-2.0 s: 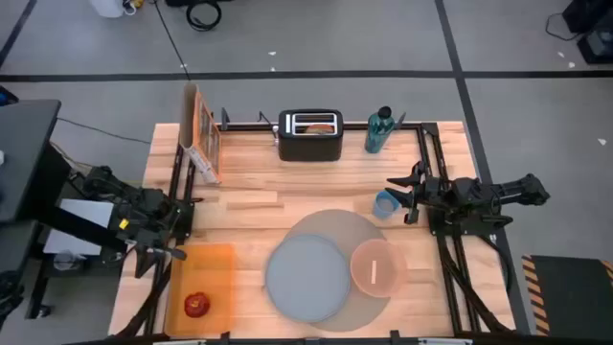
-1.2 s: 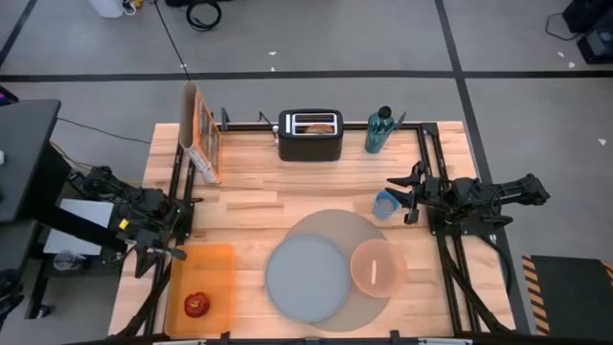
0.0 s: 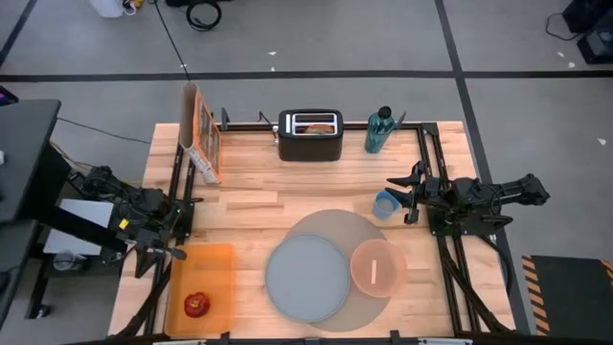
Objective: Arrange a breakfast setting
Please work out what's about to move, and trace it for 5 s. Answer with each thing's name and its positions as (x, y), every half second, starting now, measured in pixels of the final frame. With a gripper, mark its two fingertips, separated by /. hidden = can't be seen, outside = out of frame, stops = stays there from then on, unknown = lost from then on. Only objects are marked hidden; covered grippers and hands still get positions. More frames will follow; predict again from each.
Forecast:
robot's left gripper: (137, 279)/(135, 278) (140, 280)/(138, 279) (163, 279)/(162, 279) (155, 274)/(154, 275) (225, 216)/(224, 218) (227, 183)/(227, 184) (226, 182)/(226, 183) (226, 181)/(225, 182) (226, 181)/(225, 181) (224, 179)/(224, 180) (212, 178)/(210, 180)
robot's right gripper: (385, 187)/(387, 179) (385, 187)/(387, 179) (385, 187)/(387, 179) (385, 187)/(387, 179) (385, 187)/(387, 179) (393, 176)/(395, 169) (412, 145)/(413, 144) (415, 145)/(414, 144) (418, 142)/(416, 142) (417, 145)/(414, 144) (421, 141)/(419, 140)

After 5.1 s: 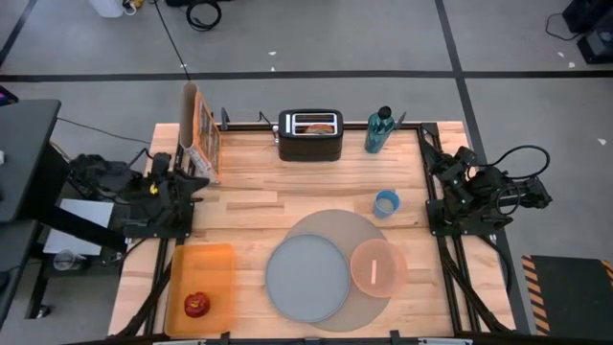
orange cereal box: (201, 134) (201, 134) (201, 134) (201, 134) (201, 134) (201, 134) (201, 134) (200, 134) (201, 133) (200, 128) (226, 159)
robot's left gripper: (211, 181)/(210, 183) (196, 183)/(201, 186) (192, 181)/(205, 185) (190, 173)/(205, 177) (193, 168)/(211, 172) (192, 151)/(210, 155) (188, 147)/(203, 147) (187, 142)/(199, 143) (189, 139)/(189, 139) (183, 126)/(183, 126) (222, 151)/(222, 151)
robot's right gripper: (422, 140)/(420, 139) (420, 140)/(419, 139) (421, 141)/(418, 140) (422, 141)/(419, 140) (421, 141)/(419, 140) (422, 140)/(419, 140) (422, 137)/(420, 135) (411, 137)/(411, 134) (396, 144)/(396, 142) (383, 148)/(384, 144) (345, 149)/(346, 143)

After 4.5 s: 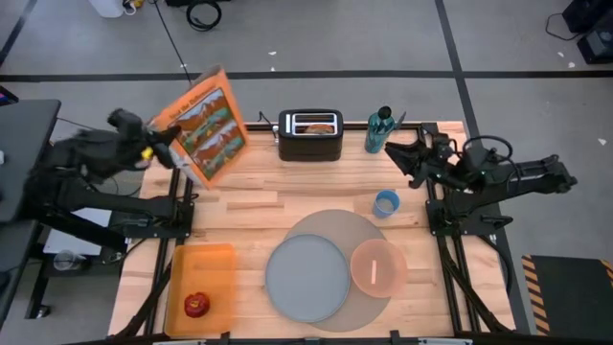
orange cereal box: (200, 128) (226, 159) (253, 190) (279, 207) (307, 204) (330, 202) (335, 200) (339, 199) (341, 196) (348, 193) (351, 191)
robot's left gripper: (183, 126)/(183, 126) (222, 151)/(222, 151) (239, 180)/(239, 180) (255, 203)/(255, 203) (294, 191)/(294, 191) (326, 185)/(326, 185) (329, 181)/(329, 181) (329, 183)/(330, 183) (322, 180)/(323, 187) (297, 179)/(300, 192) (291, 193)/(294, 204)
robot's right gripper: (383, 148)/(384, 144) (345, 149)/(346, 143) (321, 154)/(325, 143) (294, 173)/(298, 162) (338, 174)/(340, 161) (365, 171)/(365, 156) (345, 187)/(344, 172) (342, 186)/(342, 181) (345, 185)/(345, 185) (353, 180)/(353, 180) (356, 180)/(356, 180)

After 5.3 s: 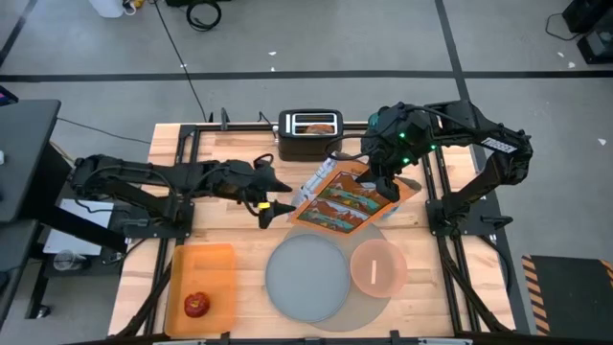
orange cereal box: (352, 195) (351, 196) (348, 196) (342, 201) (336, 202) (340, 217) (335, 235) (334, 245) (340, 239) (344, 232) (343, 234)
robot's left gripper: (293, 191)/(297, 209) (304, 205)/(306, 224) (304, 212)/(304, 222) (297, 215)/(297, 224) (286, 210)/(286, 220) (286, 217)/(285, 227) (286, 229)/(285, 240) (290, 232)/(291, 243) (289, 229)/(290, 240) (291, 222)/(291, 233) (291, 222)/(291, 234)
robot's right gripper: (356, 182)/(356, 182) (355, 182)/(355, 182) (352, 181)/(352, 181) (354, 186)/(354, 180) (384, 173)/(382, 161) (403, 159)/(404, 147) (411, 154)/(412, 143) (405, 177)/(403, 163) (411, 199)/(409, 185) (402, 223)/(401, 209) (394, 233)/(394, 220)

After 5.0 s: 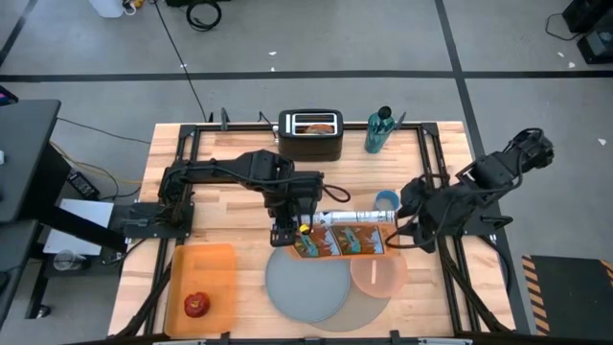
orange cereal box: (343, 234) (345, 235) (351, 227) (352, 225) (350, 227) (347, 230) (346, 230) (348, 227) (349, 224) (344, 231) (342, 230)
robot's left gripper: (291, 222)/(291, 234) (292, 217)/(292, 229) (300, 209)/(299, 221) (305, 206)/(303, 218) (302, 208)/(300, 220) (296, 214)/(295, 225) (296, 216)/(295, 226) (298, 213)/(297, 223) (298, 211)/(297, 221) (293, 226)/(292, 236) (292, 213)/(291, 224)
robot's right gripper: (394, 233)/(394, 220) (386, 246)/(384, 234) (386, 245)/(386, 233) (388, 247)/(386, 237) (383, 236)/(383, 226) (385, 223)/(386, 213) (405, 213)/(405, 204) (401, 202)/(400, 192) (407, 224)/(406, 212) (419, 222)/(417, 210) (406, 219)/(406, 206)

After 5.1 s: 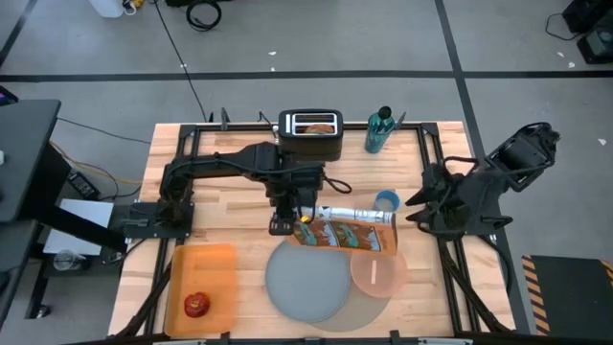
orange cereal box: (342, 229) (344, 219) (343, 208) (343, 216) (344, 220) (343, 220) (345, 219) stops
robot's left gripper: (292, 210)/(291, 221) (291, 203)/(291, 214) (290, 195)/(290, 206) (290, 201)/(289, 213) (290, 206)/(289, 217) (290, 205)/(290, 223) (297, 182)/(297, 202) (320, 175)/(321, 190) (288, 148)/(290, 163) (278, 172)/(279, 183) (273, 206)/(273, 214)
robot's right gripper: (407, 219)/(406, 205) (395, 209)/(396, 195) (393, 222)/(394, 201) (378, 220)/(379, 197) (369, 216)/(370, 209) (371, 213)/(371, 213) (376, 211)/(376, 211) stops

